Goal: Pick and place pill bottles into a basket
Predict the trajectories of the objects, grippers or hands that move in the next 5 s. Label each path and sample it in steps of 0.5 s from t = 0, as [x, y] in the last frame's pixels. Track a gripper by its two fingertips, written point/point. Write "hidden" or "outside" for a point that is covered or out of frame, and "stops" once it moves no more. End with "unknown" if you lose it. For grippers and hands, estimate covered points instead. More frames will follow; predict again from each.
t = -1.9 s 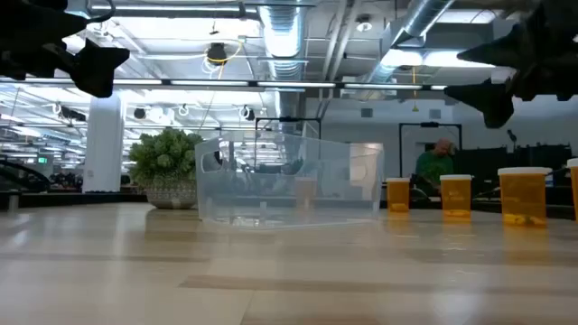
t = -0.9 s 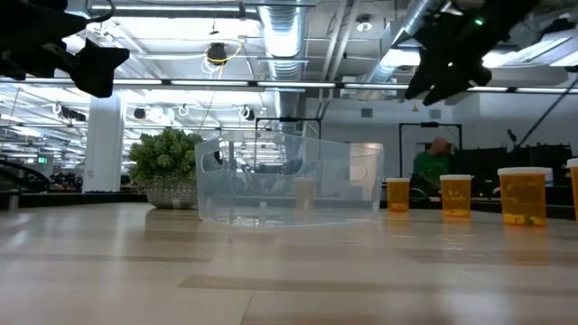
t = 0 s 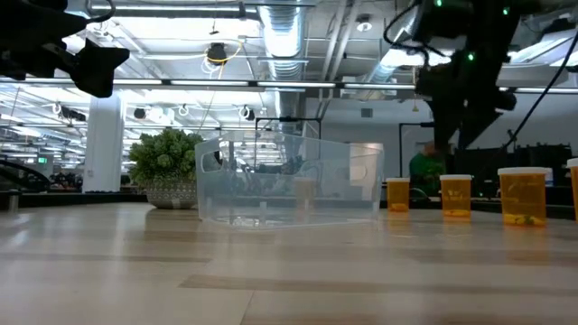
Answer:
orange pill bottle with white cap: [456, 196] [456, 196] [456, 196] [456, 196] [448, 192] [396, 141] [350, 121] [329, 142] [323, 164] [322, 185] [322, 190]
robot's right gripper: [439, 151]/[461, 152] [443, 178]/[466, 176] [439, 185]/[461, 185] [444, 187]/[461, 187] [443, 187]/[458, 187] [385, 135]/[397, 146] [336, 79]/[342, 94] [320, 121]/[325, 132] [319, 156]/[324, 163] [311, 154]/[318, 162] [298, 105]/[303, 114]

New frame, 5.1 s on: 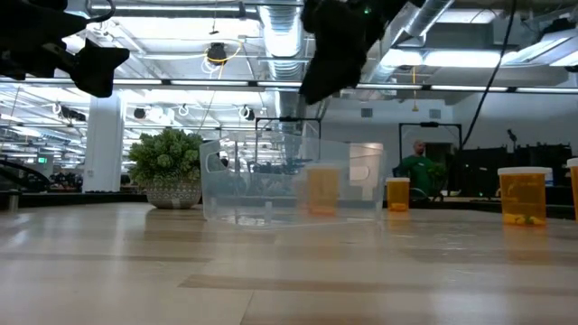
orange pill bottle with white cap: [397, 195] [397, 195] [397, 195] [397, 195] [397, 195] [395, 194] [378, 175] [332, 118] [308, 63] [329, 87] [349, 130]
robot's right gripper: [305, 97]/[310, 106] [387, 133]/[401, 136] [393, 153]/[415, 158] [386, 154]/[414, 161] [382, 188]/[407, 189] [385, 188]/[400, 189] [377, 180]/[390, 181] [327, 105]/[336, 113] [310, 50]/[315, 66] [347, 79]/[349, 96] [347, 126]/[351, 137]

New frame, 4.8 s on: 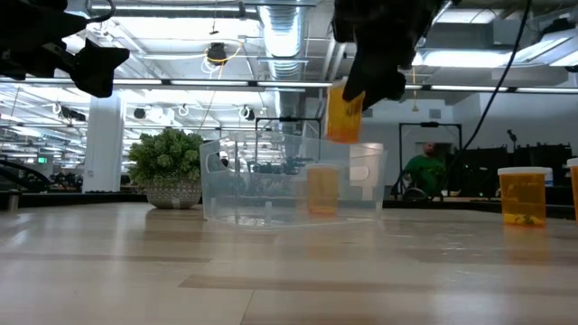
orange pill bottle with white cap: [322, 190] [322, 189] [318, 189] [315, 190] [307, 190] [307, 190] [310, 190] [317, 191] stops
orange pill bottle with white cap: [345, 111] [355, 158] [353, 155] [358, 153] [335, 130] [349, 149] [354, 171] [347, 192] stops
clear plastic basket: [293, 180] [297, 174] [295, 178] [295, 179] [305, 180] [305, 180] [315, 180] [336, 181] stops
robot's right gripper: [347, 102]/[350, 116] [353, 148]/[359, 157] [355, 146]/[359, 155] [365, 143]/[362, 153] [344, 122]/[343, 130] [367, 120]/[360, 129] [366, 172]/[359, 176] [353, 173]/[348, 176] [324, 132]/[322, 139] [297, 140]/[308, 141] [300, 148]/[317, 154]

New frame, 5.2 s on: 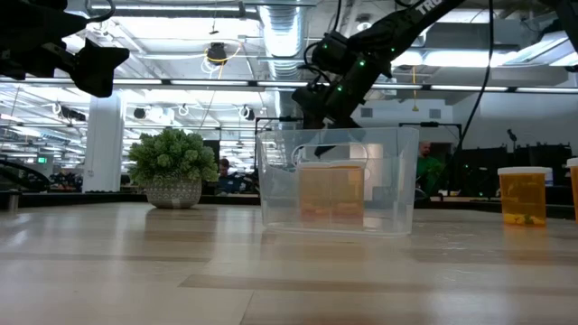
robot's right gripper: [298, 147]/[314, 154] [298, 163]/[315, 170] [287, 162]/[309, 168] [288, 161]/[309, 166] [285, 172]/[307, 177] [290, 173]/[306, 177] [292, 175]/[306, 178] [289, 174]/[306, 179] [287, 173]/[306, 177] [276, 190]/[293, 191] [280, 194]/[293, 193]

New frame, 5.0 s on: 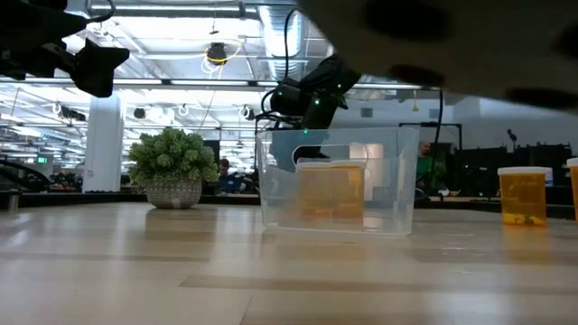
orange pill bottle with white cap: [347, 192] [347, 192] [347, 192] [347, 192] [347, 192] [347, 192] [353, 192] [360, 192] [366, 192] [371, 193] [374, 193]
orange pill bottle with white cap: hidden hidden hidden [312, 104] [326, 58] [329, 94] [326, 129] [323, 157] [319, 175] [315, 185] [312, 191]
robot's right gripper: [280, 194]/[293, 193] [288, 195]/[296, 195] [295, 180]/[302, 181] [304, 120]/[307, 127] [328, 43]/[324, 62] [321, 90]/[319, 108] [320, 142]/[319, 154] [305, 151]/[306, 160] [322, 186]/[318, 192] [313, 183]/[309, 187] [301, 168]/[295, 174]

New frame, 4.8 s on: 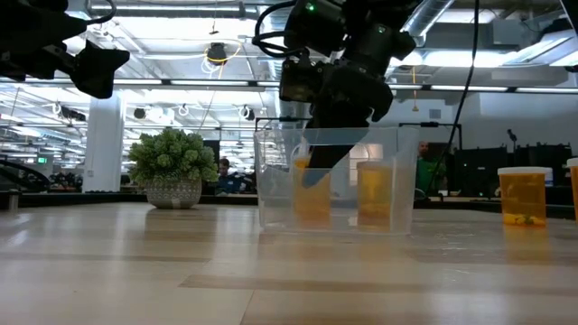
orange pill bottle with white cap: [523, 196] [523, 196] [523, 196] [523, 196] [523, 196] [523, 196] [522, 196] [521, 197] [521, 197] [511, 182] [498, 163]
robot's right gripper: [311, 181]/[305, 185] [289, 138]/[282, 148] [358, 96]/[341, 113] [448, 149]/[435, 156] [493, 152]/[484, 155] [496, 158]/[487, 158] [508, 152]/[493, 158] [557, 124]/[522, 143] [558, 159]/[514, 167] [550, 184]/[505, 185] [534, 188]/[506, 189]

